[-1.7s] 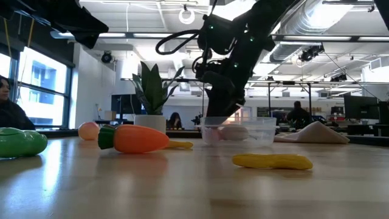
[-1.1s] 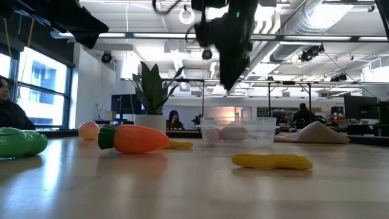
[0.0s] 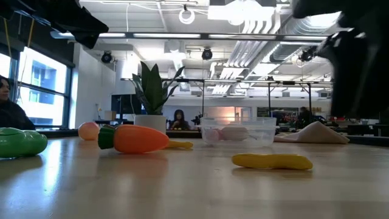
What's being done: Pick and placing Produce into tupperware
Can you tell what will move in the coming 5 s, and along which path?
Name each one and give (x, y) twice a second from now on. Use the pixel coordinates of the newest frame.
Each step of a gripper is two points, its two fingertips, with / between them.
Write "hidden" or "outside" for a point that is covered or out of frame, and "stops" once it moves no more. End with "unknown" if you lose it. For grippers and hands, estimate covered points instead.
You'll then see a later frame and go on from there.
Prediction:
yellow toy squash: (272, 161) (272, 161) (272, 161) (272, 161) (272, 161) (270, 156) (267, 149) (261, 128) (239, 49) (242, 92) (241, 110)
robot's right gripper: (367, 117)/(344, 118) (294, 122)/(281, 126) (287, 145)/(272, 146) (293, 160)/(278, 158) (297, 172)/(285, 167) (297, 172)/(290, 169) (296, 171)/(293, 170) (282, 135)/(279, 135) (251, 53)/(251, 53) (251, 91)/(251, 90) (248, 107)/(248, 108)

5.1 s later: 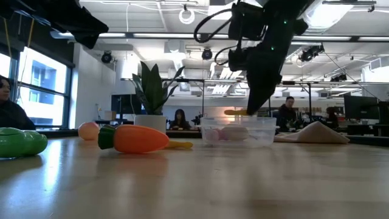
yellow toy squash: (240, 113) (238, 122) (237, 129) (236, 133) (237, 138) stops
robot's right gripper: (249, 114)/(249, 115) (244, 123)/(245, 124) (241, 133)/(242, 134) (241, 135)/(242, 135) (241, 134)/(242, 135) (239, 121)/(240, 122) (262, 90)/(263, 92) (304, 50)/(304, 52) (290, 51)/(290, 51) stops

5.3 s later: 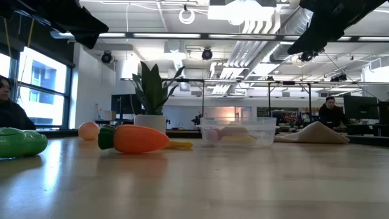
robot's left gripper: (108, 30)/(108, 30) (112, 29)/(112, 29) (118, 9)/(118, 8) outside (100, 24)/(100, 23) (92, 69)/(92, 69) (94, 82)/(98, 83) (82, 107)/(90, 110) (88, 112)/(98, 115) (87, 121)/(96, 126) (85, 125)/(94, 131)

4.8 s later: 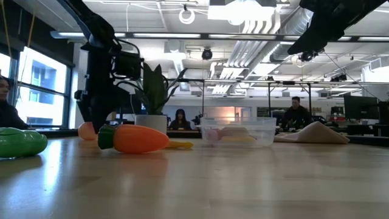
toy peach: (89, 131) (89, 131) (89, 131) (89, 131) (89, 131) (89, 131) (89, 131) (90, 131) (92, 131) (98, 120) (104, 110)
robot's left gripper: (89, 125)/(98, 131) (84, 125)/(94, 131) (85, 126)/(94, 131) (86, 127)/(94, 131) (83, 133)/(90, 137) (87, 133)/(94, 137) (87, 133)/(93, 137) (88, 134)/(94, 137) (91, 133)/(96, 137) (94, 130)/(98, 133) (103, 110)/(108, 110)

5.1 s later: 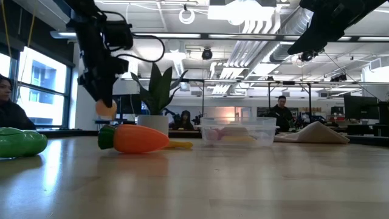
yellow toy squash: (238, 140) (238, 140) (238, 140) (238, 140) (238, 140) (238, 140) (228, 140) (215, 141) (210, 141) (205, 141) (205, 141)
toy peach: (106, 108) (115, 93) (159, 51) (192, 48) (216, 80) (220, 109) (209, 121) (195, 130) (190, 130) (185, 130) (185, 130)
clear plastic tupperware: (238, 131) (238, 131) (238, 131) (238, 131) (238, 131) (238, 131) (230, 131) (220, 131) (215, 131) (209, 131) (209, 131)
brown toy potato: (234, 134) (234, 134) (234, 134) (234, 134) (234, 134) (234, 134) (229, 134) (222, 134) (217, 134) (211, 134) (211, 134)
pink toy vegetable: (213, 135) (213, 135) (213, 135) (213, 135) (213, 135) (213, 135) (206, 135) (198, 135) (193, 135) (187, 135) (187, 135)
robot's left gripper: (104, 106)/(109, 105) (114, 94)/(119, 89) (159, 56)/(159, 45) (188, 46)/(189, 33) (214, 85)/(217, 79) (218, 110)/(222, 108) (207, 117)/(210, 116) (195, 121)/(199, 122) (188, 121)/(191, 124) (187, 121)/(192, 124) (186, 99)/(192, 99)

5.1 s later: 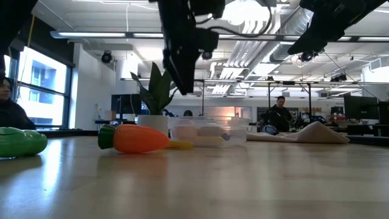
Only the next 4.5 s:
robot's left gripper: (184, 92)/(189, 91) (159, 77)/(154, 71) (161, 107)/(155, 107) (170, 118)/(170, 118) (166, 129)/(166, 130) (169, 129)/(170, 130) (166, 142)/(167, 144) (165, 141)/(166, 145) stops

